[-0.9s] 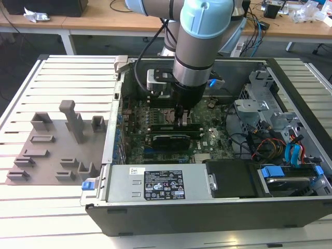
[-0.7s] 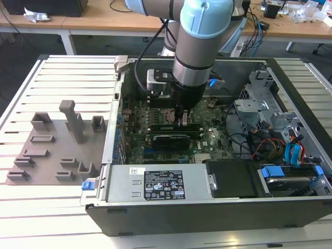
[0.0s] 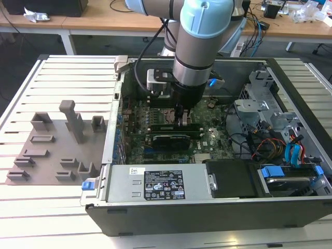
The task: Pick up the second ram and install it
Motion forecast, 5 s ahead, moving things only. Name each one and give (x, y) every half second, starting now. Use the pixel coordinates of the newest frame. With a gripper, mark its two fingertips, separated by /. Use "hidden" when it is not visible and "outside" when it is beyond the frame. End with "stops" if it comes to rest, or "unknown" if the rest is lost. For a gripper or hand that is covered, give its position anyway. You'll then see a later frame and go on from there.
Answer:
gripper: (177, 126)/(177, 127) (177, 126)/(177, 127) (176, 127)/(176, 129) (176, 127)/(176, 129) (177, 122)/(177, 125) (178, 115)/(178, 116) (178, 114)/(178, 114) (179, 114)/(179, 114) (195, 116)/(195, 116) (197, 122)/(197, 122) (196, 125)/(196, 125)

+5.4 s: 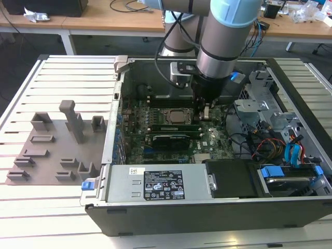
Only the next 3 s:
gripper: (194, 122)/(194, 122) (182, 122)/(182, 122) (169, 123)/(169, 123) (164, 124)/(164, 125) (164, 123)/(164, 123) (171, 121)/(171, 121) (172, 113)/(172, 114)

